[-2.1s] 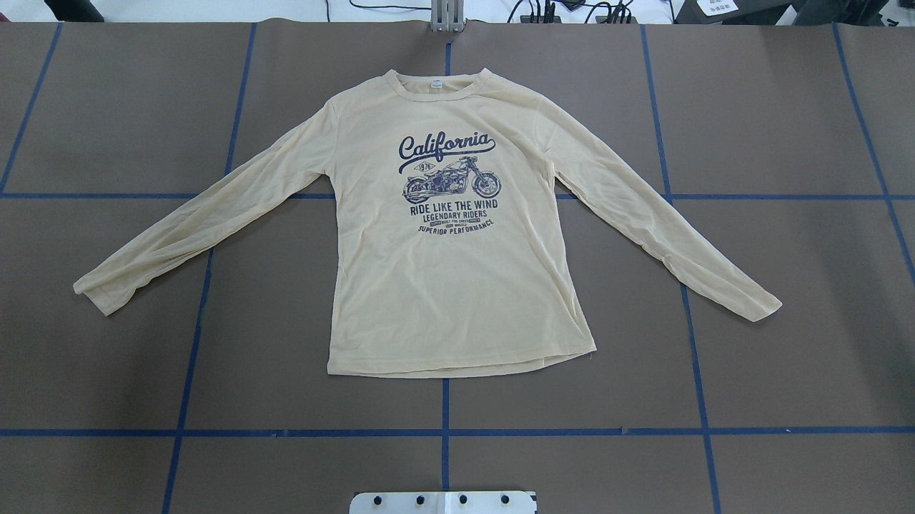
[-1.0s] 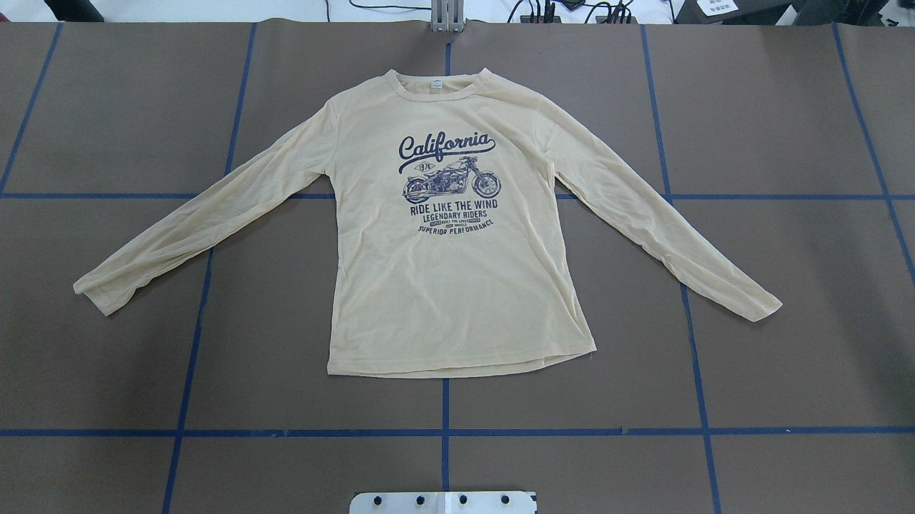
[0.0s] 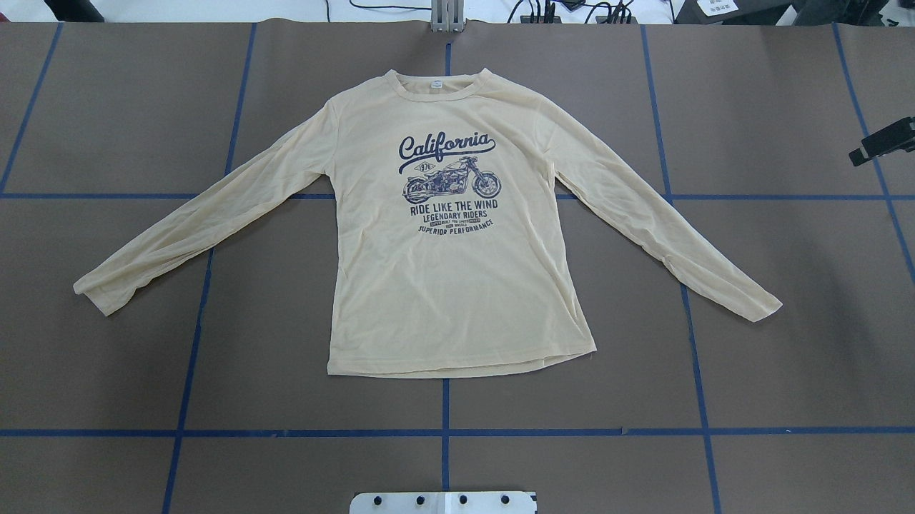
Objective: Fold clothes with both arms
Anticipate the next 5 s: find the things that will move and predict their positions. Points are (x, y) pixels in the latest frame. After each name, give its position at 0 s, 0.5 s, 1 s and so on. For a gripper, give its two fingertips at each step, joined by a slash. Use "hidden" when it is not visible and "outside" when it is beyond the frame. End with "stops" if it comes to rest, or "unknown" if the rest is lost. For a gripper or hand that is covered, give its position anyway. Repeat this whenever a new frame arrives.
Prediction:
robot's right gripper: (858, 160)/(906, 147) (778, 177)/(820, 163) (734, 218)/(775, 215) (742, 259)/(783, 256) (741, 287)/(782, 283) (746, 302)/(787, 298) (747, 305)/(783, 301) (749, 306)/(776, 303) (752, 304)/(753, 304) (748, 279)/(749, 279) (662, 197)/(663, 197)

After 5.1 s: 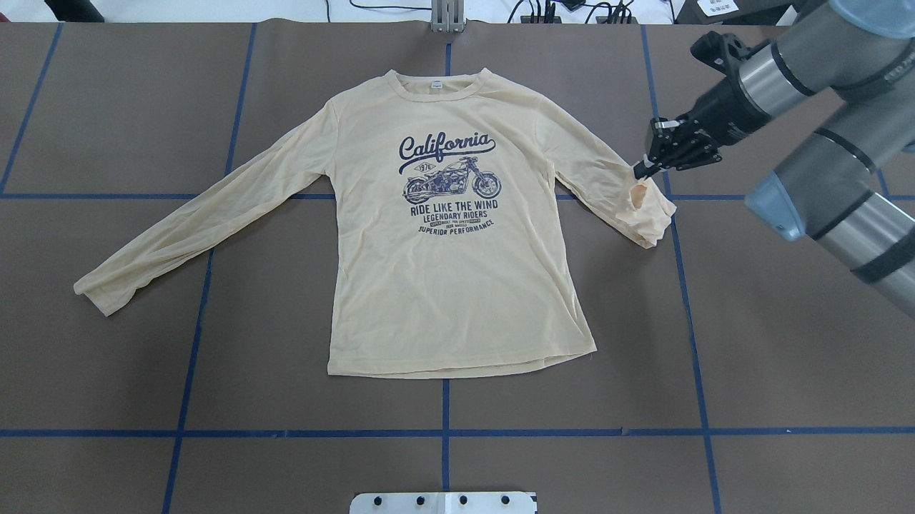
robot's right gripper: (639, 177)/(640, 177) (566, 115)/(567, 115) (486, 88)/(487, 88) (413, 85)/(414, 85) (378, 58)/(379, 58) (346, 33)/(347, 33) (317, 78)/(318, 78) (322, 117)/(323, 117) (316, 127)/(323, 126) (286, 122)/(336, 124) (303, 136)/(356, 139)

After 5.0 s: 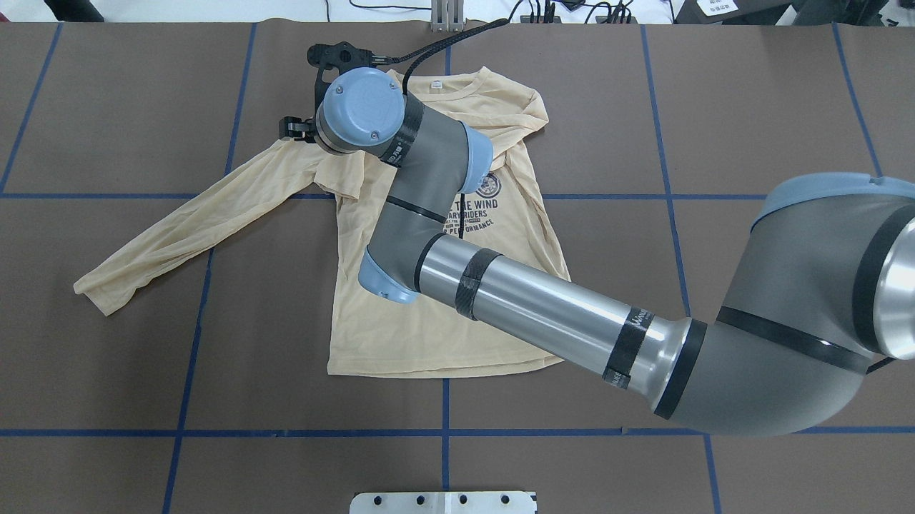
robot's right gripper: (302, 136)/(356, 138) (322, 156)/(370, 159) (333, 174)/(369, 176) (337, 185)/(369, 187) (348, 186)/(357, 187) (347, 181)/(347, 181) (338, 144)/(338, 144) (334, 117)/(334, 117) (300, 93)/(324, 96) (259, 68)/(318, 81) (293, 57)/(354, 74)

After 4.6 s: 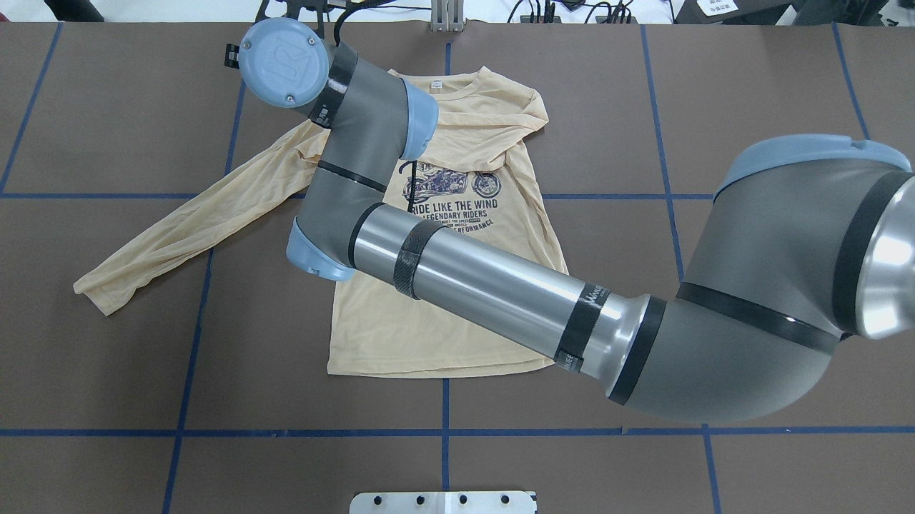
robot's left gripper: outside outside outside outside/(16, 170) (49, 214)/(87, 202) (77, 253)/(117, 244) (69, 271)/(110, 261) (72, 279)/(113, 270) (80, 287)/(115, 280) (85, 290)/(112, 285) (86, 293)/(113, 288)
robot's right gripper: (258, 64)/(318, 79) (301, 59)/(362, 76) (369, 100)/(425, 114) (436, 131)/(490, 144) (463, 144)/(516, 159) stops

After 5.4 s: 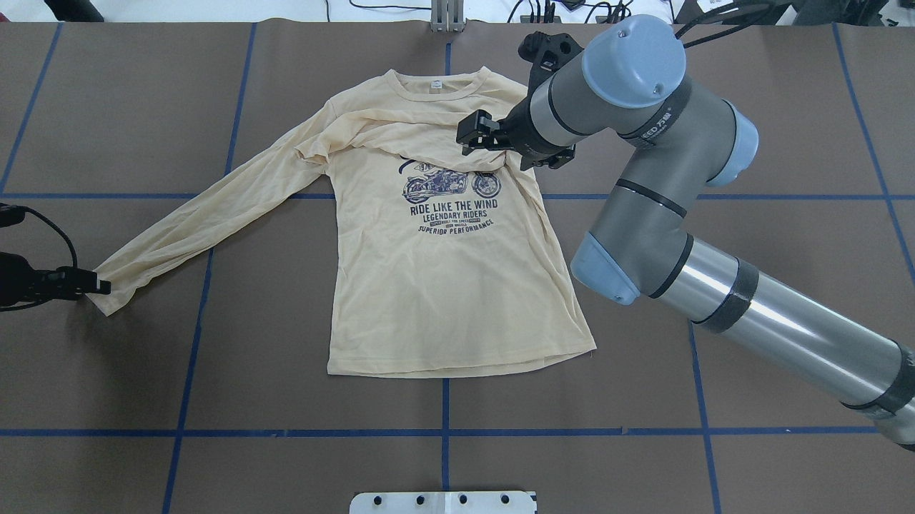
cream long-sleeve shirt: (417, 233) (417, 233) (418, 233) (422, 231) (425, 230) (426, 227) (432, 224) (438, 223) (441, 227) stops
robot's left gripper: (82, 295)/(111, 290) (91, 294)/(107, 292) (104, 290)/(105, 290) (129, 272)/(130, 272) (182, 209)/(183, 209) (226, 111)/(227, 110) (269, 40)/(270, 40) (351, 9)/(352, 8) (429, 54)/(430, 53) (478, 107)/(479, 106) (497, 117)/(497, 116)
robot's right gripper: (467, 149)/(520, 163) (468, 150)/(521, 164) (470, 151)/(522, 165) (492, 154)/(544, 168) (558, 166)/(608, 179) (606, 178)/(656, 190) (642, 189)/(693, 202) (655, 189)/(705, 203) (661, 187)/(711, 203) (668, 183)/(717, 199) (671, 181)/(720, 198)

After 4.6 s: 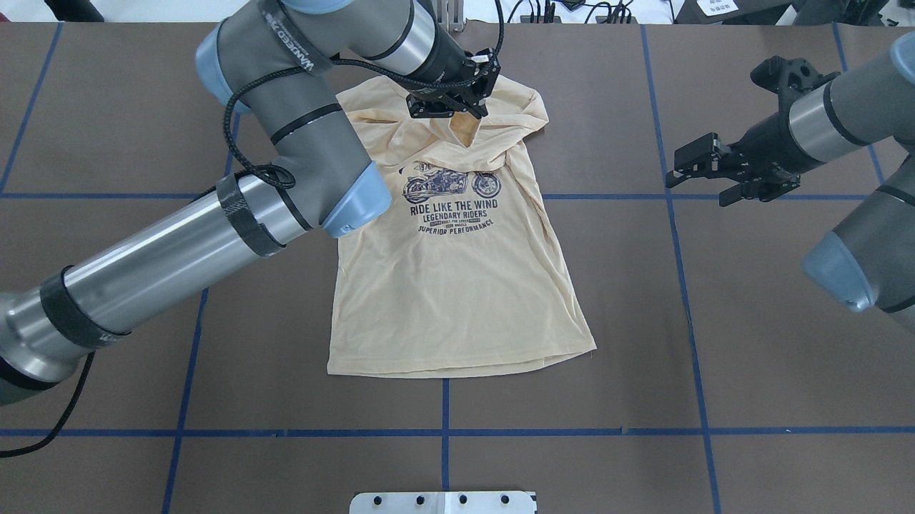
robot's left gripper: (481, 110)/(482, 109) (497, 117)/(498, 116) (504, 127)/(505, 127) (516, 149)/(517, 148) (522, 155)/(523, 155) (528, 159)/(532, 158) (517, 161)/(552, 146) (459, 170)/(506, 148) (358, 210)/(403, 188) (313, 248)/(349, 220) (337, 302)/(372, 274)
robot's right gripper: (668, 183)/(718, 199) (671, 180)/(720, 198) (675, 177)/(724, 195) (676, 173)/(725, 192) (677, 172)/(726, 191) (677, 171)/(726, 190) (676, 172)/(725, 191) (672, 176)/(721, 195) (657, 206)/(706, 223) (633, 241)/(681, 256) (625, 256)/(673, 270)

